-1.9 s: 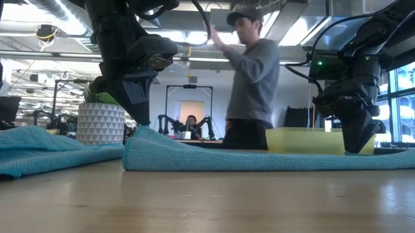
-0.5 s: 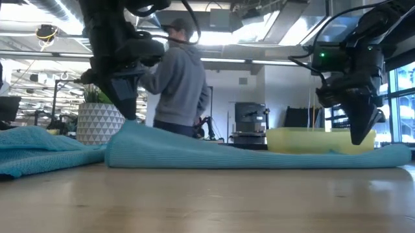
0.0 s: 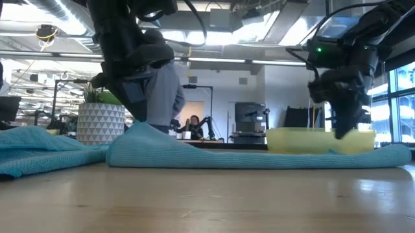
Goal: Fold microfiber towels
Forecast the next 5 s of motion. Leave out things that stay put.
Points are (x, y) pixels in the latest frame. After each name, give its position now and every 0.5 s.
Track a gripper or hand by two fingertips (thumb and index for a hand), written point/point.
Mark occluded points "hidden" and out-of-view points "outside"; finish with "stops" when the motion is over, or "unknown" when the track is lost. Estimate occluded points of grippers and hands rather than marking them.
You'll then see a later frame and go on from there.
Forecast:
hand on the left: outside outside (90, 50)/(85, 41) (50, 43)/(44, 34) (15, 38)/(8, 29) outside outside outside outside outside outside
robot's right gripper: (334, 138)/(335, 138) (323, 144)/(325, 148) (332, 152)/(332, 153) (338, 142)/(338, 142) (332, 134)/(333, 135) (332, 140)/(333, 145) (343, 145)/(341, 146) (341, 151)/(341, 153) (332, 151)/(333, 153) (331, 156)/(331, 157) (332, 151)/(332, 151)

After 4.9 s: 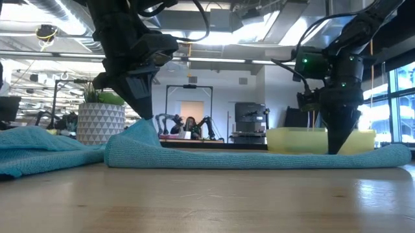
blue microfiber towel: (245, 155) (258, 150) (261, 152) (264, 155) (267, 157) (267, 157) (267, 157) (261, 157) (252, 156) (242, 154) (226, 149)
robot's left gripper: (148, 119)/(148, 119) (148, 119)/(148, 119) (156, 118)/(156, 118) (159, 119)/(159, 119) (151, 119)/(154, 120) (160, 89)/(161, 86) (148, 124)/(138, 126) (144, 164)/(132, 171) (134, 169)/(127, 172) (121, 137)/(121, 137) (95, 120)/(95, 119)
robot's right gripper: (331, 155)/(331, 155) (353, 143)/(353, 143) (351, 143)/(351, 143) (352, 147)/(353, 147) (353, 145)/(355, 147) (321, 121)/(323, 129) (285, 84)/(285, 95) (290, 52)/(290, 64) (295, 34)/(297, 51) (216, 48)/(219, 63) (164, 46)/(171, 63)

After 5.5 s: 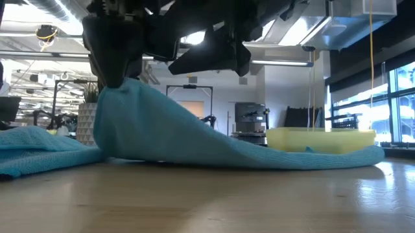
blue microfiber towel: (204, 142) (204, 139) (195, 133) (199, 133) (204, 133) (219, 131) (250, 128) (277, 128) (289, 116) (294, 110) (293, 104)
robot's left gripper: (114, 88)/(114, 88) (132, 77)/(132, 77) (123, 70)/(123, 70) (131, 69)/(131, 69) (116, 79)/(114, 74) (123, 80)/(122, 77) (139, 50)/(135, 43) (176, 19)/(169, 2) (235, 5)/outside (253, 31)/(247, 9) (254, 40)/(251, 21)
robot's right gripper: (153, 44)/(170, 72) (140, 68)/(157, 88) (132, 57)/(148, 78) (136, 69)/(144, 82) (148, 87)/(149, 88) (190, 70)/(190, 71) (242, 78)/(243, 78) (273, 82)/(274, 82) (275, 40)/(275, 41) (272, 35)/(271, 37) (269, 24)/(269, 26)

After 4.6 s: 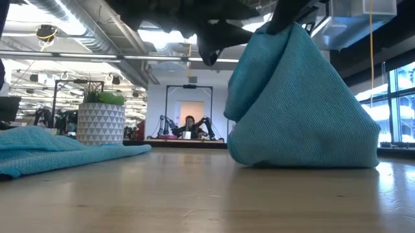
blue microfiber towel: (296, 109) (292, 103) (295, 99) (294, 96) (298, 94) (301, 93) (305, 90) (312, 90) (324, 101) (335, 124) (338, 130)
robot's left gripper: (254, 37)/(250, 16) (254, 37)/(250, 16) (248, 60)/(247, 47) (252, 62)/(250, 50) (248, 72)/(249, 66) (252, 62)/(252, 60) (259, 51)/(256, 47) (265, 69)/(263, 65) (272, 54)/(272, 54) (272, 90)/(272, 90) (301, 86)/(301, 86)
robot's right gripper: (271, 35)/(271, 36) (264, 23)/(264, 24) (267, 16)/(266, 17) (262, 9)/(262, 10) (269, 9)/(269, 11) (277, 3)/(277, 5) outside/(280, 0) outside (309, 25)/(308, 27) (329, 69)/(329, 69) (330, 84)/(329, 83)

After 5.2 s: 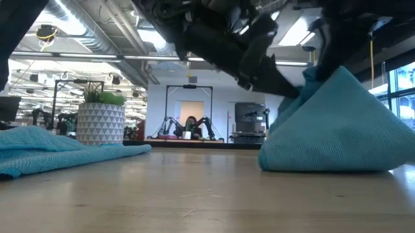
blue microfiber towel: (338, 130) (331, 131) (337, 149) (339, 156) (339, 156) (339, 156) (332, 154) (313, 150) (294, 145) (276, 120) (289, 116)
robot's left gripper: (297, 96)/(297, 96) (282, 109)/(282, 109) (280, 113)/(282, 112) (260, 111)/(262, 110) (216, 26)/(216, 23) outside outside outside outside outside outside
robot's right gripper: (319, 81)/(318, 81) (314, 87)/(314, 87) (356, 128)/(355, 124) (381, 115)/(383, 115) (359, 127)/(399, 145) (346, 152)/(381, 171) (328, 156)/(355, 177) (331, 168)/(334, 170) (292, 132)/(292, 133) (266, 98)/(266, 99) (283, 104)/(283, 104)

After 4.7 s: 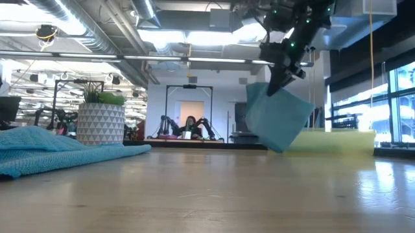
blue microfiber towel: (278, 115) (296, 117) (307, 131) (316, 134) (318, 135) (318, 136) (318, 136) (318, 141) stops
robot's left gripper: outside outside outside outside (179, 6)/(181, 4) outside outside outside (157, 13)/(160, 11) (125, 55)/(128, 54) (126, 54)/(129, 53)
robot's right gripper: (268, 96)/(269, 96) (293, 109)/(293, 109) (306, 133)/(307, 133) (312, 137)/(314, 136) (306, 131)/(314, 131) (288, 108)/(296, 111) (305, 118)/(313, 123) (305, 144)/(309, 146) (302, 130)/(305, 131) (282, 93)/(284, 96) (308, 114)/(312, 116)

